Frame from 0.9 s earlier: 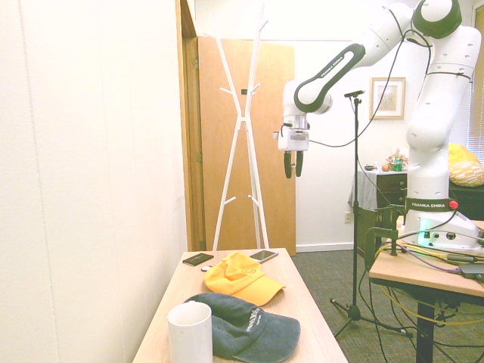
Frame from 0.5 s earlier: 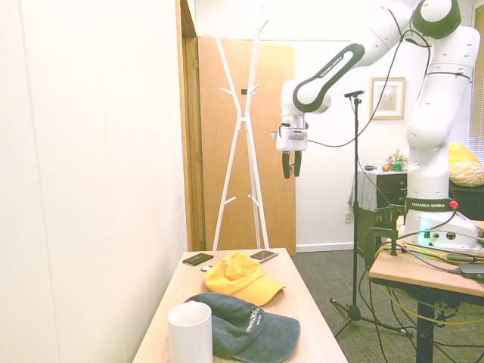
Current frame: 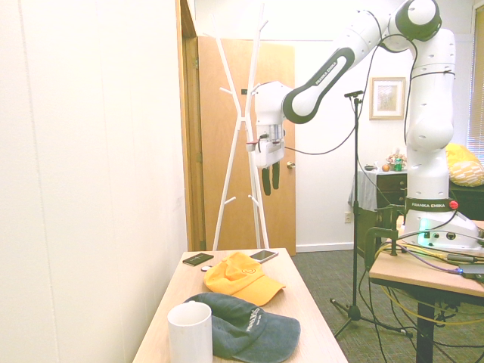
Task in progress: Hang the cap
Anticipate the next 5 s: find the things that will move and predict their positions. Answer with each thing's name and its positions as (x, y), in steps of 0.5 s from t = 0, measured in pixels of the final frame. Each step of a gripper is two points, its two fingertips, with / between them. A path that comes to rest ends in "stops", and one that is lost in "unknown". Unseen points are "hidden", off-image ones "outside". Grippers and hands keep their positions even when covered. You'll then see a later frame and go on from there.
robot gripper: (268, 195)/(276, 189) (234, 234)/(241, 222) (219, 259)/(225, 244) (219, 267)/(225, 252) (219, 264)/(224, 254) (220, 261)/(223, 257) (221, 260)/(223, 259) (224, 260)/(226, 259) (227, 264)/(231, 257) (227, 267)/(232, 254) (226, 268)/(232, 253)

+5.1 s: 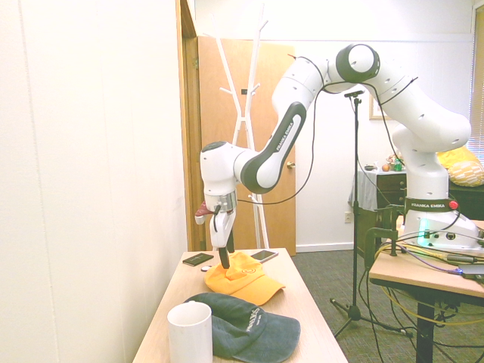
yellow baseball cap: (241, 279) (241, 279) (241, 278) (236, 273) (220, 256) (222, 190) (239, 128) (247, 94) (249, 91) (250, 104) (250, 108)
robot gripper: (226, 268)/(231, 253) (227, 265)/(231, 255) (225, 262)/(228, 259) (221, 250)/(223, 248) (216, 224)/(218, 222) (222, 160)/(225, 159) (240, 103)/(243, 101) (249, 71)/(251, 69) (250, 69)/(252, 67) (249, 83)/(251, 82) (250, 88)/(256, 80)

